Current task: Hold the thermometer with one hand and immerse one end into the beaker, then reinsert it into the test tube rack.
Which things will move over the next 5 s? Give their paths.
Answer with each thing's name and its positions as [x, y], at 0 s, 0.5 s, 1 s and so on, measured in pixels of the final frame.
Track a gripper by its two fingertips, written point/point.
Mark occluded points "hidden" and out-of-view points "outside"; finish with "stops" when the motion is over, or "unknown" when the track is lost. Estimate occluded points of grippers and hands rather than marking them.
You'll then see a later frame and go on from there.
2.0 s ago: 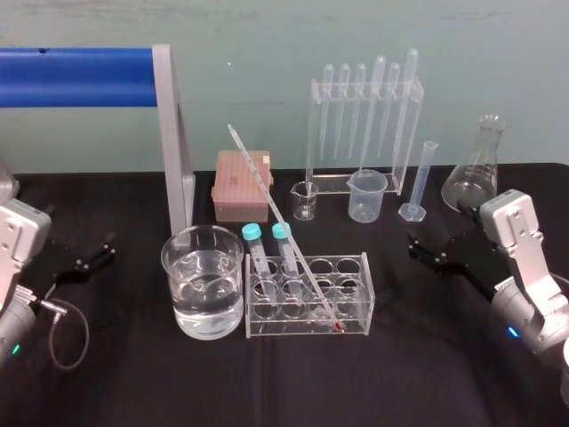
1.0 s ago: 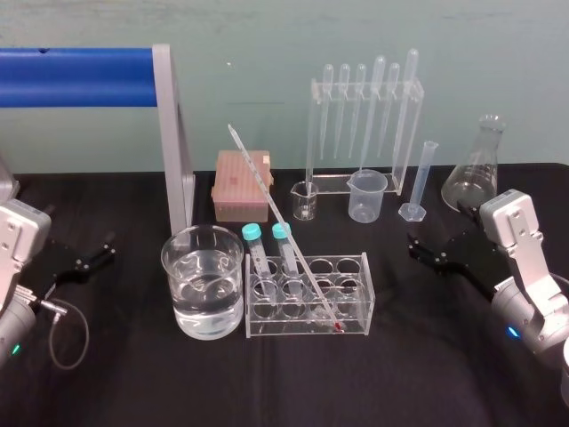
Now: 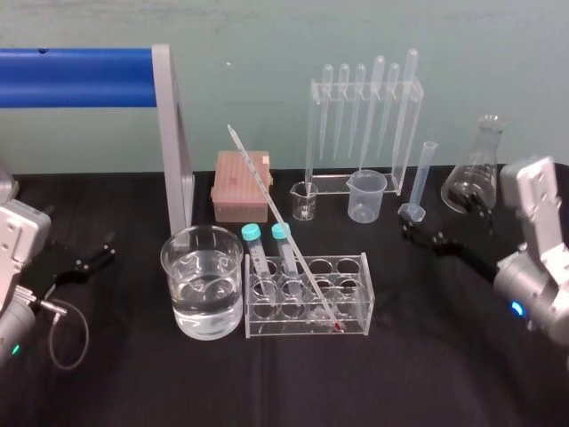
glass thermometer with red bulb: [284, 228] [284, 228] [284, 228] [284, 228] [284, 228] [284, 228] [285, 227] [286, 221] [285, 205] [284, 152] [282, 76]
robot's right gripper: [403, 213]/[449, 192] [325, 172]/[360, 145] [247, 203]/[278, 171] [227, 203]/[258, 170] [230, 191]/[261, 158] [231, 190]/[260, 160] [238, 183]/[253, 167] [248, 176]/[251, 174] [248, 164]/[250, 161] [277, 114]/[279, 111] outside

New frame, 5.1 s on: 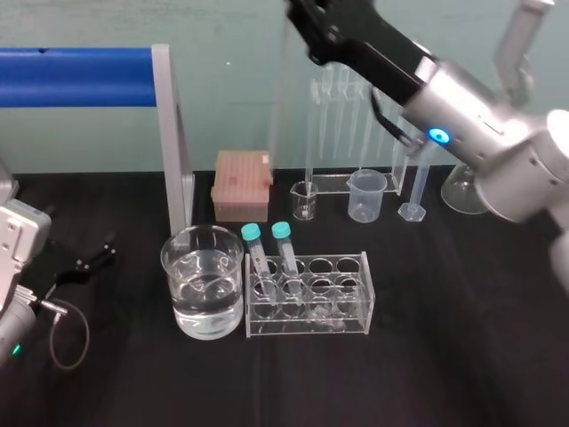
glass thermometer with red bulb: [282, 61] [186, 103] [177, 153] [181, 192] [183, 209] [183, 208] [185, 208] [187, 210] [188, 208] stops
robot's right gripper: outside [162, 33]/[164, 30] [154, 104]/[156, 101] [154, 144]/[156, 141] [158, 157]/[160, 154] stops

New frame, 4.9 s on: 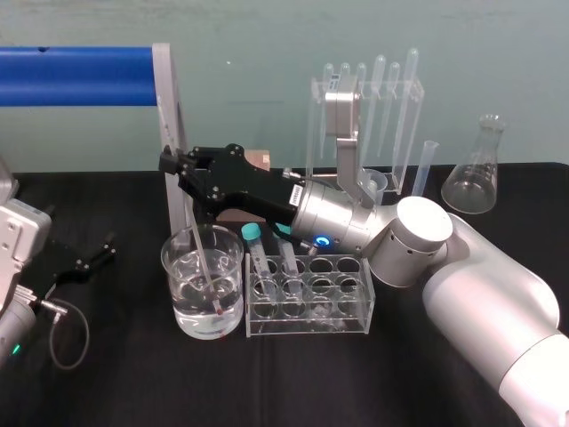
glass thermometer with red bulb: [188, 206] [188, 206] [188, 209] [188, 209] [188, 210] [188, 211] [187, 205] [210, 138] [276, 79] [336, 142] [331, 173]
robot's right gripper: [160, 155]/[162, 152] [160, 156]/[162, 152] [160, 159]/[162, 156] [160, 159]/[162, 156] [159, 160]/[161, 156] [158, 161]/[161, 158] [160, 160]/[162, 157] [160, 85]/[163, 82] outside [328, 93]/[330, 90] [319, 113]/[321, 111]

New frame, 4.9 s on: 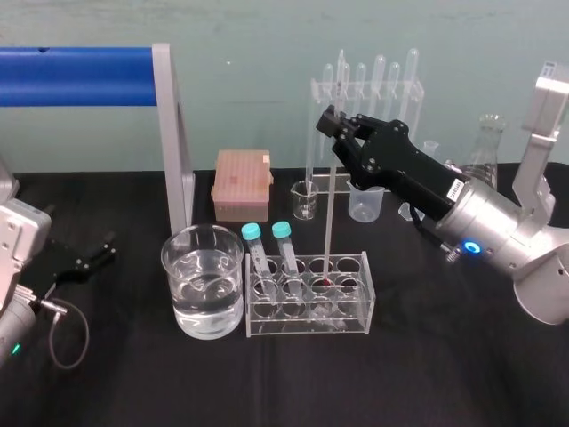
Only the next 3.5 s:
glass thermometer with red bulb: [333, 168] [319, 194] [311, 211] [306, 217] [291, 224] stops
robot's right gripper: [322, 114]/[325, 112] [304, 141]/[306, 138] [290, 169]/[292, 166] [289, 169]/[291, 167] [279, 176]/[293, 159] [326, 152]/[363, 131] [395, 199]/[441, 192] [395, 196]/[441, 189]

